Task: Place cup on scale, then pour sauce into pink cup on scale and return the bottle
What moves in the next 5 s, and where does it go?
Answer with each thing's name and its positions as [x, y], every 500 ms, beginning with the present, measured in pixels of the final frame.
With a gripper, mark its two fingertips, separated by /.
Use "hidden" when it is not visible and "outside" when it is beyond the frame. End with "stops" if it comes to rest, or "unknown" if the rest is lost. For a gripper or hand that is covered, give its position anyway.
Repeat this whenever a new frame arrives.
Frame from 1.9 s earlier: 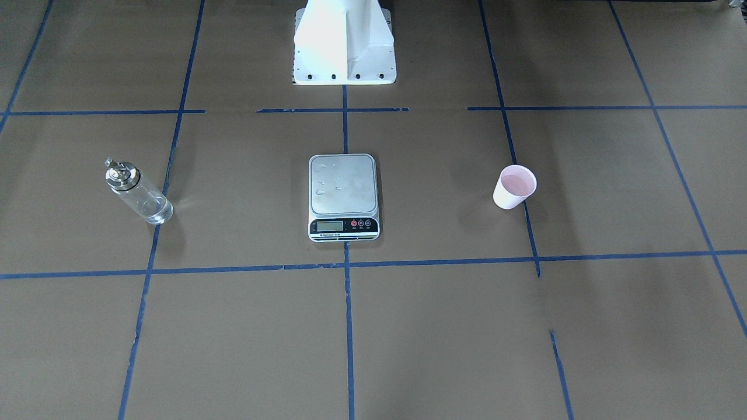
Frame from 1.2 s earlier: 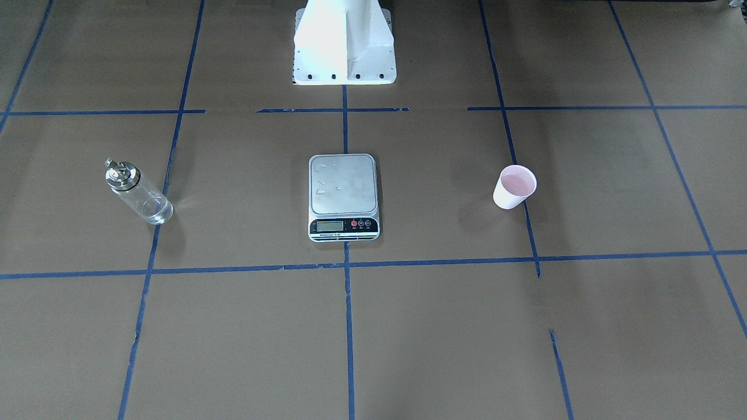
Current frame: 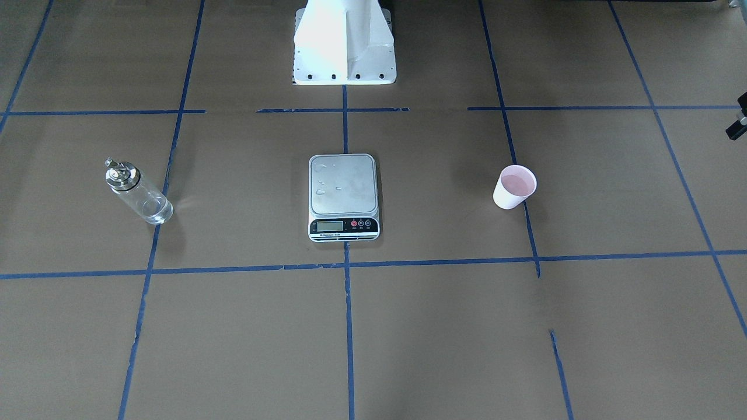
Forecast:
pink cup: [514, 187] [514, 187] [514, 187] [514, 187] [514, 187] [514, 187] [514, 187] [514, 187] [512, 186] [488, 173] [465, 160]
robot's left gripper: outside/[731, 137] [660, 156]/[617, 146] [614, 165]/[572, 164] [585, 173]/[546, 177] [563, 177]/[526, 183] [552, 180]/[515, 186] [547, 181]/[515, 186] [538, 184]/[521, 186] [534, 183]/[520, 185] [520, 173]/[519, 173] [492, 154]/[491, 154]

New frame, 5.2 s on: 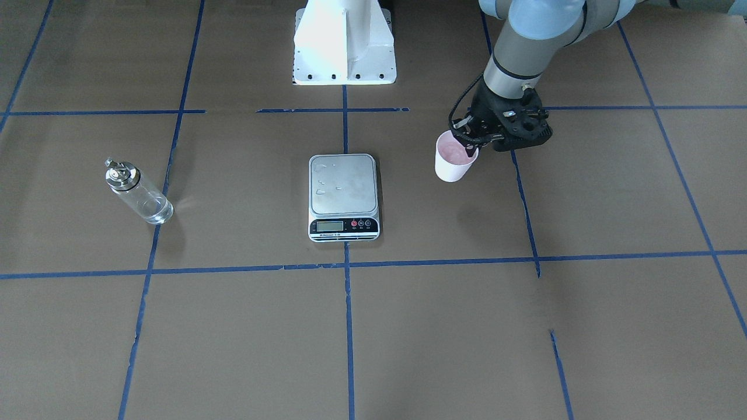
pink cup: [455, 155] [398, 169] [357, 177] [347, 171] [342, 168] stops
robot's left gripper: [470, 153]/[469, 153] [409, 175]/[408, 175] [370, 167]/[368, 168] [360, 164]/[359, 164] [359, 165]/[357, 165] [378, 158]/[341, 165] [406, 136]/[364, 140] [467, 133]/[423, 135] [553, 143]/[505, 142] [619, 153]/[567, 150] [625, 155]/[572, 152]
robot's right gripper: outside outside outside outside outside outside outside outside [45, 81]/outside [134, 93]/[85, 96] [174, 109]/[127, 113]

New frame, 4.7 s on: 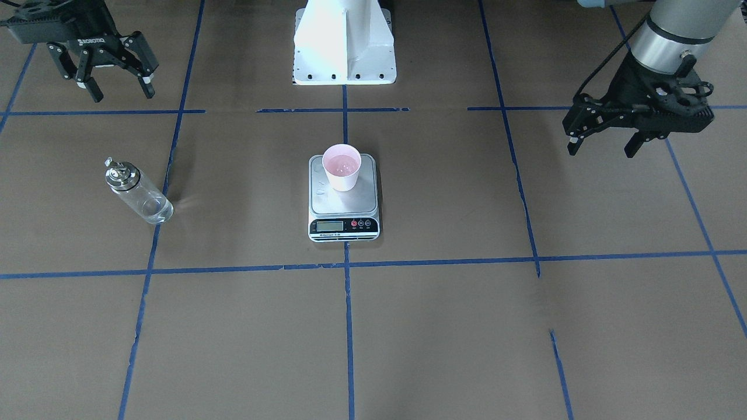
robot's left gripper: [624, 154]/[571, 151] [624, 156]/[572, 153] [625, 160]/[573, 157] [633, 171]/[581, 167] [637, 179]/[585, 175] stops
robot's right gripper: [150, 97]/[102, 100] [181, 118]/[136, 123] [174, 134]/[128, 137] [168, 146]/[122, 148] [164, 157]/[117, 158] [167, 166]/[121, 166] [171, 172]/[125, 172] [163, 178]/[116, 178] [167, 183]/[120, 183] [166, 191]/[119, 190] [160, 198]/[113, 197]

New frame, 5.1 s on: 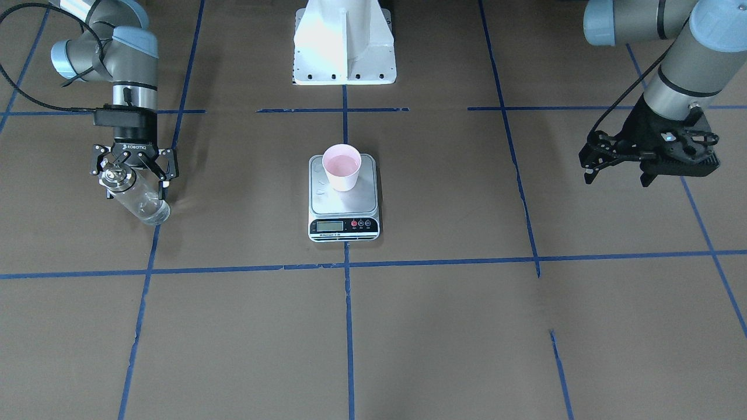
clear bottle with metal spout: [135, 194] [140, 195] [145, 195] [161, 189] [178, 182] [194, 176] [216, 173] [235, 170] [238, 170] [241, 169] [246, 168]
robot's left gripper: [640, 183]/[588, 180] [640, 183]/[588, 180] [638, 182]/[586, 179] [639, 180]/[587, 177] [652, 180]/[599, 176] [708, 180]/[650, 172] outside/[715, 164] outside outside stops
robot's right gripper: [160, 199]/[113, 197] [167, 202]/[122, 202] [163, 211]/[130, 211] [169, 211]/[133, 214] [193, 203]/[153, 204] [213, 196]/[174, 195] [234, 192]/[199, 189] [245, 188]/[216, 183] [246, 186]/[223, 175] [244, 188]/[227, 174] [244, 188]/[233, 174]

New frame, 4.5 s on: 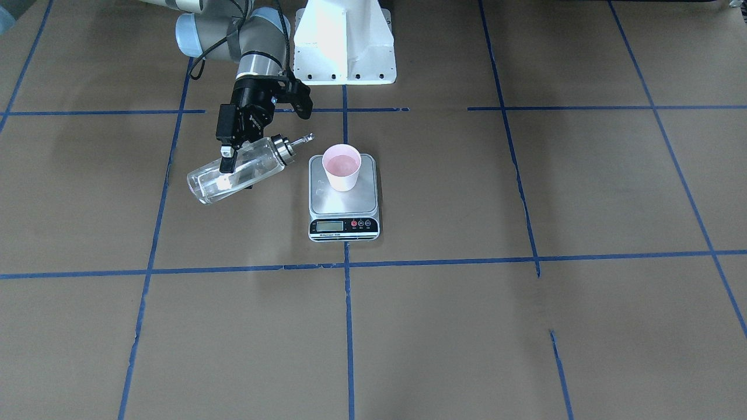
clear bottle with metal spout: [242, 169] [246, 168] [250, 167] [254, 166] [257, 167] [255, 166] [253, 165] [252, 164] [255, 160] [257, 156] [261, 151]
robot's right gripper: [244, 188]/[227, 174] [244, 188]/[233, 174] [248, 185]/[242, 171] [248, 184]/[247, 169] [250, 185]/[253, 170] [251, 185]/[256, 169] [248, 184]/[252, 168] [244, 183]/[246, 167] [245, 181]/[246, 164] [250, 176]/[250, 159] [256, 171]/[252, 153]

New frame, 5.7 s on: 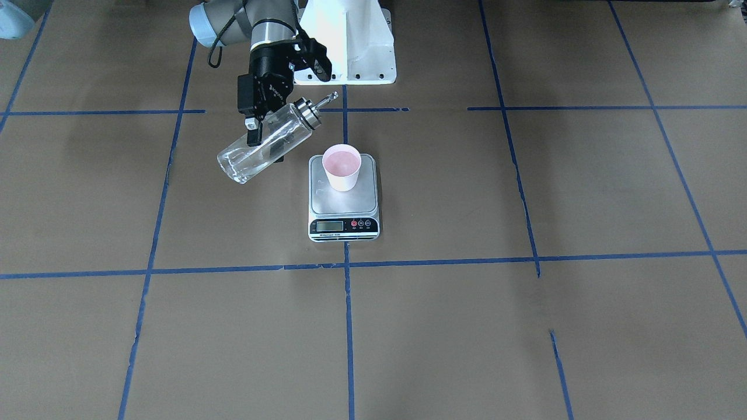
clear bottle with metal spout: [270, 140] [266, 137] [218, 149] [165, 162] [147, 173] [142, 183] [141, 188] [141, 192] stops
robot's right gripper: [275, 162]/[255, 148] [280, 156]/[249, 148] [253, 166]/[217, 163] [183, 185]/[144, 179] [159, 194]/[121, 189] [163, 200]/[129, 195] [159, 209]/[128, 203] [157, 214]/[128, 207] [160, 212]/[131, 205] stops

